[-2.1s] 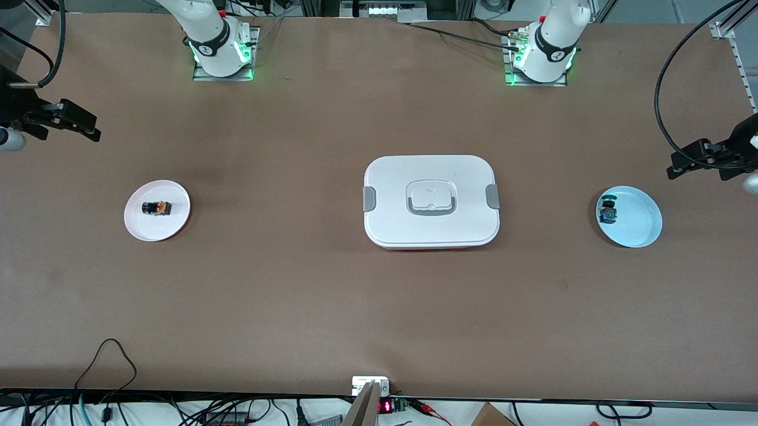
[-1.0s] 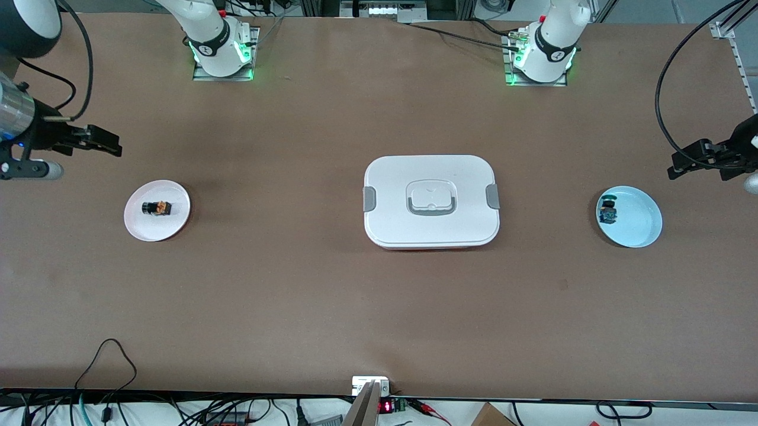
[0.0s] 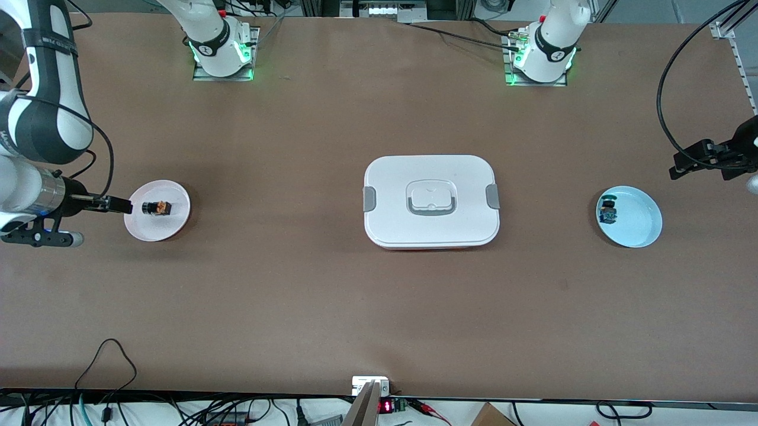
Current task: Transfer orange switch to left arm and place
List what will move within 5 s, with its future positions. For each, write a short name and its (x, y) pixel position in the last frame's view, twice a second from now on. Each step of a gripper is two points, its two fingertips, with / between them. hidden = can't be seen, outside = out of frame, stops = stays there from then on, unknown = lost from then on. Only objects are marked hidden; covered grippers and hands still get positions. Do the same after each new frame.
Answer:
robot's right gripper: (90, 206)/(129, 210) (96, 217)/(133, 219) (112, 217)/(147, 220) (128, 211)/(160, 212) (130, 209)/(161, 211) (129, 208)/(161, 208) (130, 210)/(162, 209) (131, 210)/(163, 210) (132, 210)/(164, 210) (139, 209)/(170, 208) (139, 209)/(170, 208)

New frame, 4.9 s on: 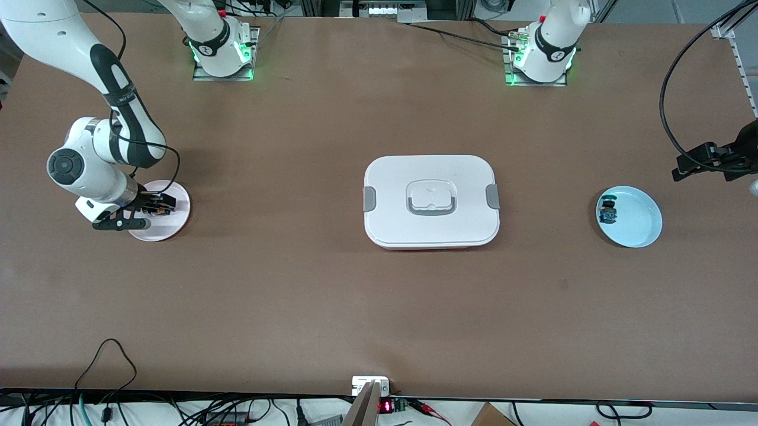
orange and black switch: (156, 208) (157, 206) (157, 202) (152, 197) (159, 191) (214, 180) (268, 169) (333, 147) (390, 127) (413, 120) (433, 113)
robot's left gripper: (676, 176)/(724, 177) (676, 176)/(724, 177) (676, 176)/(724, 177) (677, 176)/(725, 177) (686, 174)/(736, 175) (654, 152)/(697, 156) (621, 119)/(640, 131) (604, 129)/(592, 143) (534, 150)/(527, 154) (487, 157)/(483, 155) (453, 152)/(454, 148)
robot's right gripper: (139, 209)/(170, 208) (144, 209)/(167, 209) (144, 209)/(167, 208) (135, 201)/(160, 199) (144, 197)/(170, 193) (187, 193)/(213, 184) (256, 180)/(278, 159) (342, 173)/(362, 141) (389, 148)/(399, 110) (420, 145)/(430, 106) (437, 129)/(443, 89)

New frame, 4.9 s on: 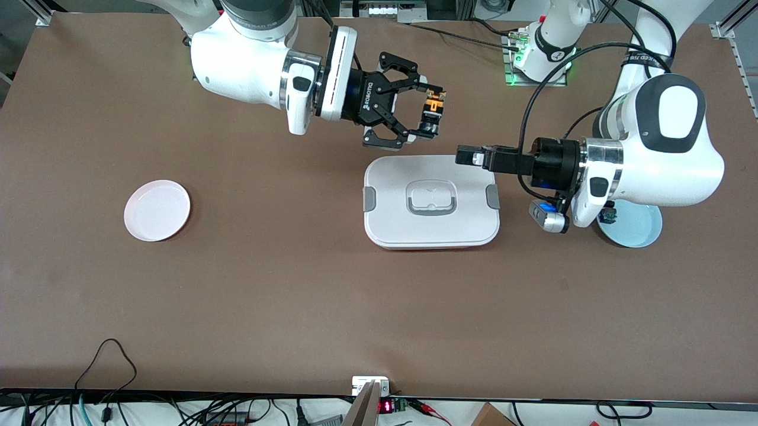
orange and black switch: (432, 114) (437, 108) (440, 105) (439, 104) (439, 104) (439, 104) (439, 104) (440, 105) (447, 110) (486, 127) (551, 141)
robot's left gripper: (456, 155)/(457, 151) (449, 117)/(451, 118) (448, 114)/(451, 121) (446, 105)/(450, 113) (437, 99)/(441, 107) (436, 94)/(441, 102) (434, 94)/(438, 100) (435, 95)/(437, 100) (441, 101)/(442, 104) (484, 120)/(486, 122) (550, 135)/(558, 137)
robot's right gripper: (433, 134)/(441, 94) (443, 124)/(446, 84) (444, 123)/(447, 83) (444, 123)/(448, 82) (445, 122)/(448, 81) (444, 122)/(447, 82) (444, 123)/(447, 82) (444, 123)/(447, 82) (433, 134)/(438, 79) (410, 142)/(413, 86) (341, 156)/(336, 101)

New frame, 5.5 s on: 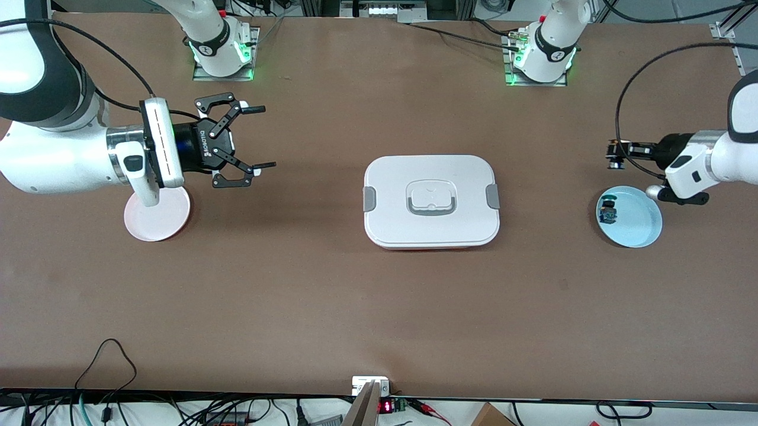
orange and black switch: (616, 155) (638, 184) (640, 201) (640, 206) (640, 210) stops
robot's left gripper: (611, 150)/(624, 152) (635, 178)/(650, 180) (636, 194)/(651, 197) (635, 201)/(649, 204) (636, 206)/(650, 209) (637, 207)/(652, 211) (645, 210)/(679, 217) (675, 222)/(716, 230) (692, 208)/(736, 219) (677, 183)/(729, 199) (674, 158)/(722, 167)
robot's right gripper: (276, 161)/(266, 110) (267, 159)/(262, 113) (230, 176)/(238, 143) (202, 172)/(224, 156) (141, 156)/(176, 144) (82, 178)/(125, 170) (73, 178)/(116, 180) (75, 182)/(117, 184) (74, 161)/(116, 163) (63, 157)/(107, 159) (60, 151)/(105, 152)

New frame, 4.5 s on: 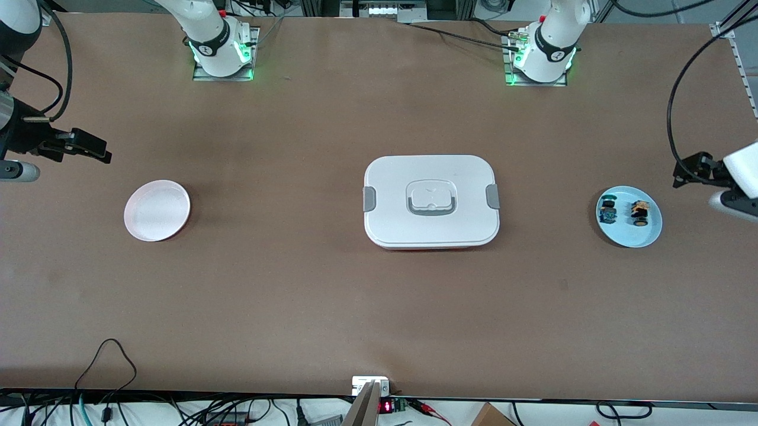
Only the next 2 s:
robot's left gripper: (678, 184)/(729, 200) (675, 159)/(723, 168) (656, 144)/(701, 147) (655, 144)/(700, 146) (664, 146)/(711, 147)

